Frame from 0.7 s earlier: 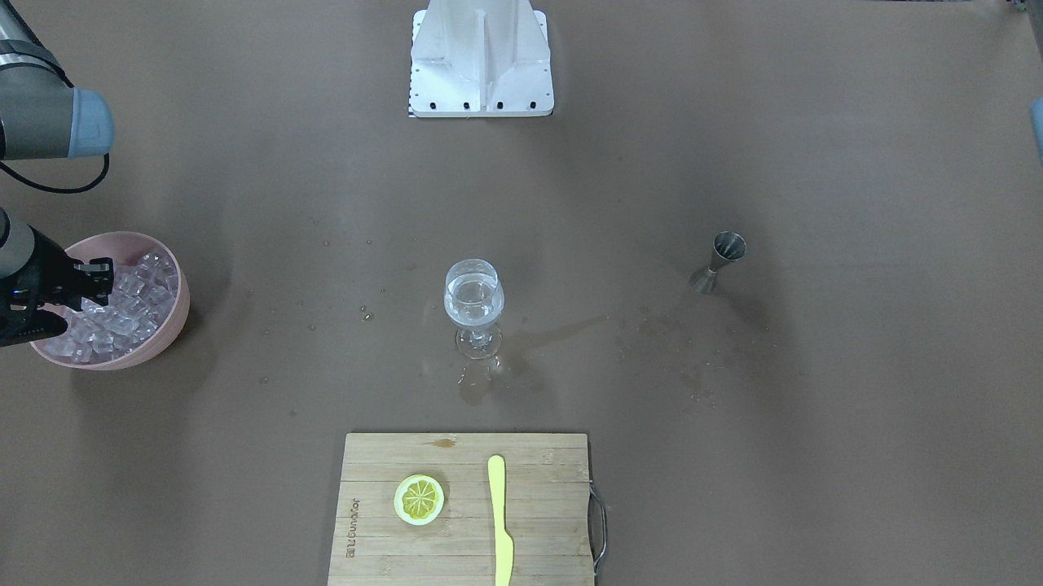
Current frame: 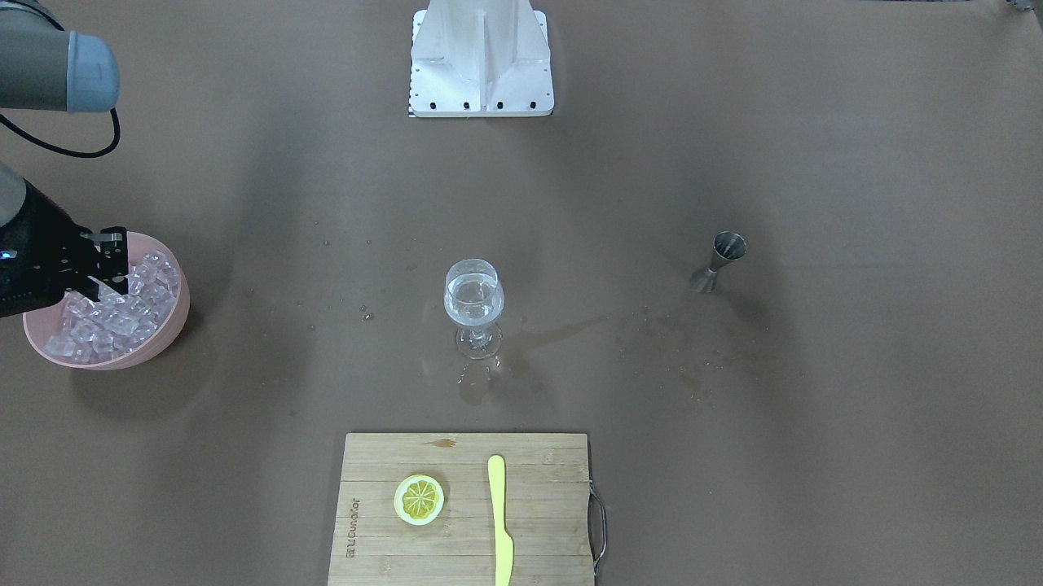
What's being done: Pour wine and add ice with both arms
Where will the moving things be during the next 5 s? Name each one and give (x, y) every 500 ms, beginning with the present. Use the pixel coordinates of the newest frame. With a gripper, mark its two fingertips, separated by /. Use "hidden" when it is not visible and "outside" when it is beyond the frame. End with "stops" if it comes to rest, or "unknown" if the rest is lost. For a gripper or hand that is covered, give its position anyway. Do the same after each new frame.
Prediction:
clear ice cube: (111, 295) (232, 286) (354, 278) (446, 275) (460, 285) (473, 295) stops
robot's right gripper: (122, 291)/(99, 297) (224, 274)/(201, 280) (374, 266)/(353, 273) (479, 268)/(459, 275) (482, 267)/(463, 274) (487, 261)/(440, 278) (379, 236)/(308, 261) (164, 246)/(97, 274) (14, 257)/outside outside outside

